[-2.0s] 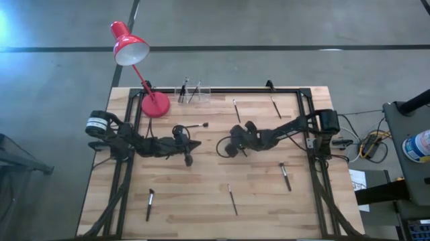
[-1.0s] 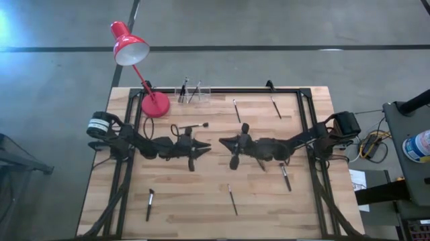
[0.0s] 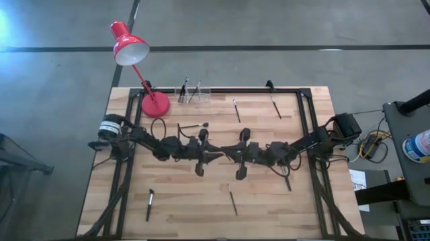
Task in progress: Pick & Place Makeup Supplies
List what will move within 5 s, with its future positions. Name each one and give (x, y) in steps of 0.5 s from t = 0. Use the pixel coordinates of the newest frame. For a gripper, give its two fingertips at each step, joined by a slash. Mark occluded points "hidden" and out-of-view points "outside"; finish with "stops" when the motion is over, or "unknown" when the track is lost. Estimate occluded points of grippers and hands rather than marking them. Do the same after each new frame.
slim black makeup brush: (226, 154) (221, 144) (216, 134) (201, 107) (193, 93) stops
robot's left gripper: (224, 151)/(223, 154) (230, 153)/(230, 157) (226, 144)/(227, 145) (201, 95)/(202, 95) (194, 81)/(195, 81) (194, 84)/(195, 85) (192, 85)/(194, 87) (205, 108)/(205, 108) (205, 139)/(205, 139) stops
robot's right gripper: (221, 148)/(221, 148) (221, 149)/(221, 149) (224, 146)/(225, 142) (241, 134)/(242, 134) (242, 134)/(242, 134) (240, 135)/(240, 135) (240, 135)/(240, 135) (241, 134)/(241, 134) (254, 148)/(254, 148) (272, 167)/(272, 167) (278, 172)/(281, 169)

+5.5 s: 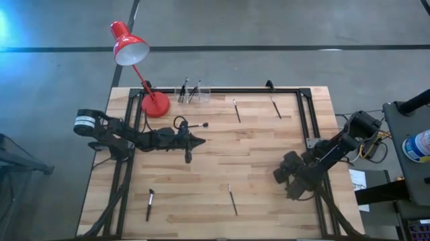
thick makeup brush with silver ferrule: (286, 176) (283, 174) (269, 162) (249, 156) (233, 156) (224, 157) (218, 149) (214, 139) (204, 122) (188, 91) (192, 83)
robot's left gripper: (205, 141)/(205, 141) (205, 140)/(205, 140) (209, 146)/(209, 146) (220, 151)/(220, 155) (220, 150)/(219, 154) (226, 156)/(225, 160) (225, 157)/(224, 161) (223, 143)/(223, 145) (206, 121)/(207, 123) (192, 88)/(193, 89) (193, 80)/(194, 81)
robot's right gripper: (281, 163)/(285, 160) (277, 165)/(277, 165) (262, 150)/(262, 150) (236, 150)/(237, 150) (230, 149)/(230, 149) (219, 152)/(219, 152) (219, 152)/(219, 152) (219, 146)/(221, 141) (225, 139)/(227, 134) (227, 135)/(227, 135) (227, 135)/(227, 135)

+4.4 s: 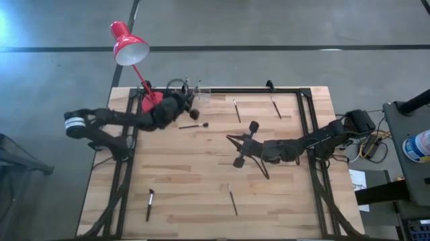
thick makeup brush with silver ferrule: (187, 94) (192, 82) (194, 87) (195, 91) stops
thin makeup brush with silver ferrule: (236, 111) (236, 111) (236, 111) (236, 111) (236, 111) (236, 111) (236, 111) (237, 111) (236, 111) (245, 111) (243, 121)
robot's left gripper: (193, 94)/(194, 95) (193, 79)/(194, 80) (195, 82)/(196, 83) (193, 85)/(196, 86) (200, 95)/(200, 95) (198, 120)/(198, 120) (197, 122)/(197, 122) stops
robot's right gripper: (227, 135)/(227, 135) (227, 135)/(227, 135) (227, 135)/(227, 135) (227, 135)/(227, 135) (231, 133)/(231, 133) (238, 121)/(238, 121) (236, 104)/(240, 102) (233, 102)/(237, 100) (233, 103)/(235, 101) (238, 105)/(238, 105) (238, 112)/(238, 112)

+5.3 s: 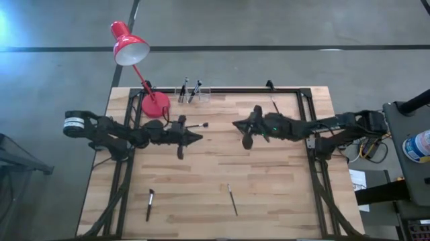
thin makeup brush with silver ferrule: (240, 129) (234, 138) (230, 144) (229, 143) (228, 140) (216, 122) (201, 97) (190, 81) (193, 86) (194, 90) (195, 90)
robot's left gripper: (203, 137)/(203, 137) (216, 138)/(216, 142) (227, 142)/(226, 147) (229, 138)/(229, 143) (231, 141)/(231, 141) (221, 125)/(221, 126) (202, 93)/(202, 93) (190, 77)/(191, 78) (194, 80)/(194, 80) (193, 83)/(194, 83) (194, 83)/(196, 84)
robot's right gripper: (233, 123)/(233, 123) (229, 134)/(229, 134) (228, 139)/(228, 139) (227, 139)/(227, 139) (228, 139)/(228, 138) (230, 138)/(231, 133) stops

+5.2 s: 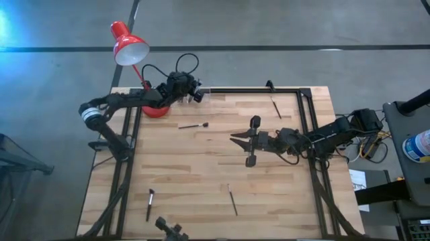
fluffy-headed makeup brush: (193, 126) (193, 126) (193, 126) (193, 126) (193, 126) hidden hidden hidden hidden hidden (200, 139)
robot's left gripper: (196, 82)/(196, 83) (197, 113)/(197, 113) (190, 128)/(190, 128) (200, 127)/(200, 127) (208, 124)/(208, 124) (207, 127)/(207, 127) (206, 125)/(207, 127) (206, 127)/(207, 130) (206, 128)/(206, 132) (207, 131)/(207, 135) (205, 134)/(205, 138)

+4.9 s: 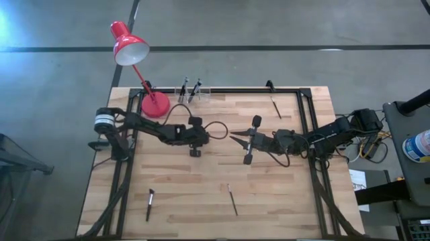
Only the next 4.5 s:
fluffy-headed makeup brush: (200, 139) (201, 139) (202, 137) (202, 134) (203, 132) (201, 131) (201, 131) (200, 129) (199, 129) (201, 137)
robot's left gripper: (205, 134)/(205, 138) (206, 133)/(206, 136) (208, 130)/(208, 134) (209, 128)/(209, 132) (211, 129)/(211, 131) (206, 123)/(206, 123) (202, 124)/(204, 126) (200, 125)/(202, 128) (201, 131)/(201, 131) (209, 138)/(209, 138)

